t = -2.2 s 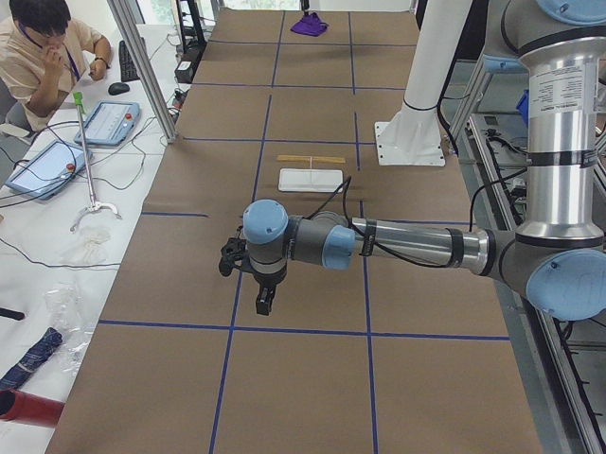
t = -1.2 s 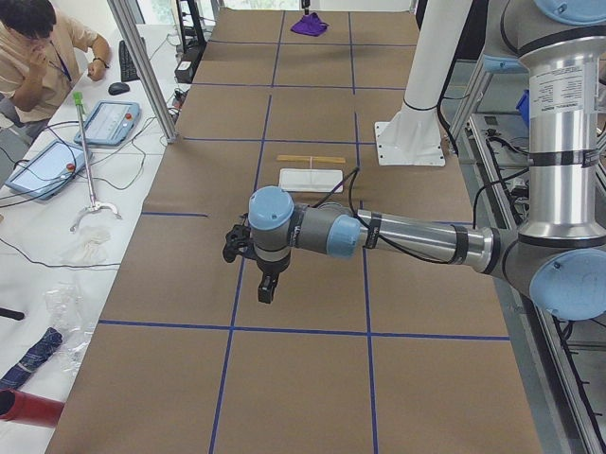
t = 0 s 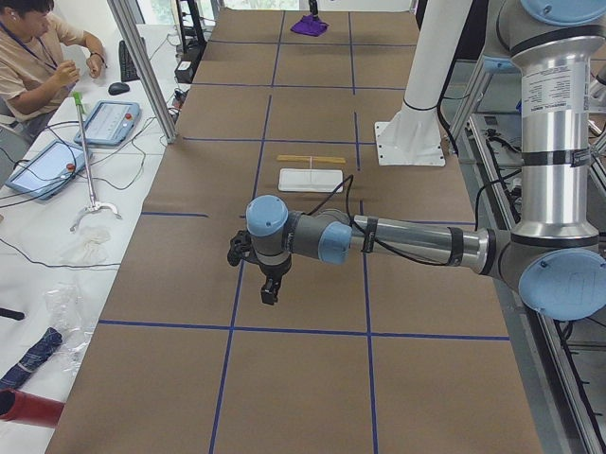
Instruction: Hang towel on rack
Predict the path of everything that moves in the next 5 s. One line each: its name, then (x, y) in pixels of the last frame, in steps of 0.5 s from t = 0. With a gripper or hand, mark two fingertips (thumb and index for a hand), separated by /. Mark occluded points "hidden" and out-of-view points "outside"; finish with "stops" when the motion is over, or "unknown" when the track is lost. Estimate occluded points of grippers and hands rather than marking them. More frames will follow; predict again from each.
purple towel: (309, 26) (309, 26) (309, 26) (309, 26) (309, 26) (309, 26) (309, 25) (308, 25) (308, 25) (298, 28) (286, 32)
hand on the left: (73, 65)/(75, 63) (83, 64)/(86, 63) (94, 63)/(98, 62) (101, 63)/(107, 62) stops
robot's left gripper: (274, 299)/(285, 270) (274, 299)/(285, 270) (274, 295)/(285, 266) (273, 292)/(284, 263) (273, 292)/(284, 263) (273, 292)/(284, 263) (274, 292)/(285, 263) (275, 292)/(286, 263) (276, 292)/(286, 263) (275, 289)/(286, 260) (263, 276)/(277, 248)
robot's right gripper: (314, 16)/(311, 8) (313, 12)/(311, 5) (315, 8)/(314, 1) (318, 10)/(318, 3) (315, 10)/(315, 3) (314, 12)/(314, 6) (314, 15)/(313, 9) (312, 12)/(312, 12) (308, 10)/(308, 10) (297, 5)/(297, 5) (282, 8)/(282, 8)

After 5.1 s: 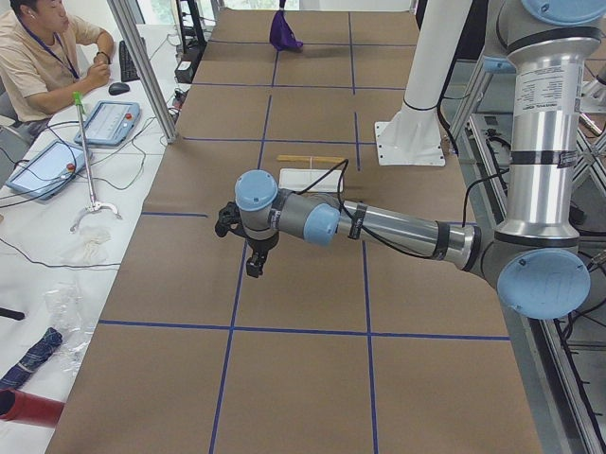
purple towel: (283, 33) (288, 58) (292, 83) (296, 104) (297, 110) (298, 116) (299, 121) (299, 121) (299, 122) (298, 123) (300, 132)
hand on the left: (102, 65)/(108, 64) (101, 65)/(107, 64) (100, 64)/(106, 63) (100, 63)/(105, 62) (100, 63)/(105, 62) (100, 63)/(106, 62) (100, 63)/(106, 62) (100, 63)/(106, 62) (75, 46)/(76, 43) (45, 26)/(40, 21) (35, 19)/(29, 12)
robot's left gripper: (260, 273)/(273, 245) (248, 253)/(259, 225) (258, 197)/(260, 169) (279, 142)/(272, 118) (285, 123)/(276, 101) (295, 112)/(284, 92) (302, 110)/(292, 92) (300, 103)/(297, 99) (299, 101)/(299, 101) (299, 102)/(299, 101) (307, 108)/(307, 107)
robot's right gripper: (280, 11)/(280, 11) (275, 38)/(275, 38) (282, 65)/(282, 65) (295, 81)/(295, 81) (302, 87)/(302, 87) (302, 89)/(302, 89) (302, 89)/(302, 89) (303, 89)/(303, 89) (303, 88)/(303, 88) (305, 83)/(306, 83) (311, 62)/(313, 64)

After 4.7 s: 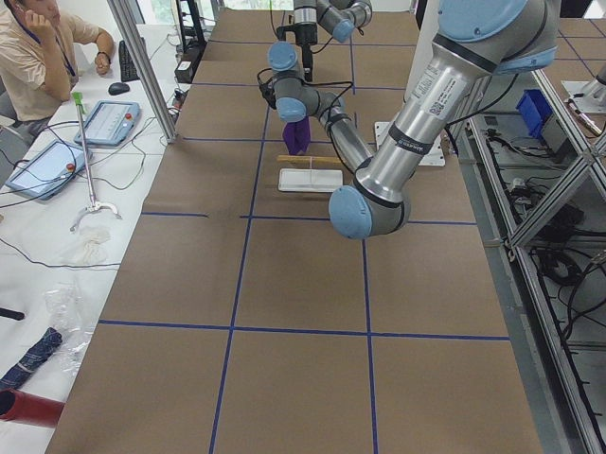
purple towel: (297, 123) (301, 138) (306, 152) (309, 164) stops
hand on the left: (34, 19)/(27, 12) (36, 19)/(30, 12) (38, 19)/(32, 12) (40, 19)/(35, 12) (47, 20)/(45, 14) (53, 21)/(55, 16) (77, 43)/(81, 39) (103, 67)/(109, 66) stops
robot's left gripper: (301, 103)/(300, 102) (312, 115)/(312, 114) (314, 141)/(315, 140) (311, 160)/(312, 159) (308, 173)/(309, 172) (300, 185)/(310, 165) (268, 210)/(283, 189) (246, 259)/(265, 237) (242, 306)/(260, 278) (250, 317)/(266, 286) (269, 313)/(281, 281)
robot's right gripper: (309, 74)/(310, 76) (310, 59)/(312, 61) (307, 58)/(309, 59) (305, 57)/(307, 58) (306, 56)/(307, 57) (305, 49)/(307, 50) (300, 35)/(301, 34) (296, 22)/(295, 18) (298, 8)/(295, 0) outside (295, 2)/outside

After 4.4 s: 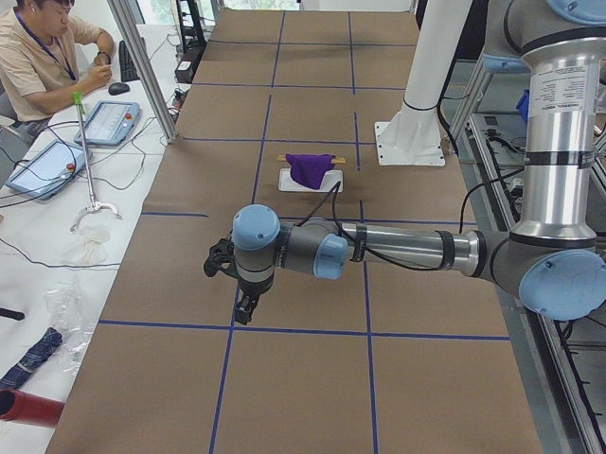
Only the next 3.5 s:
robot's left gripper: (248, 318)/(264, 287) (267, 312)/(280, 281) (268, 312)/(281, 281) (259, 300)/(275, 270) (269, 318)/(283, 288) (274, 324)/(287, 293) stops
robot's right gripper: outside (295, 1)/outside (296, 3)/outside (296, 6)/outside stops

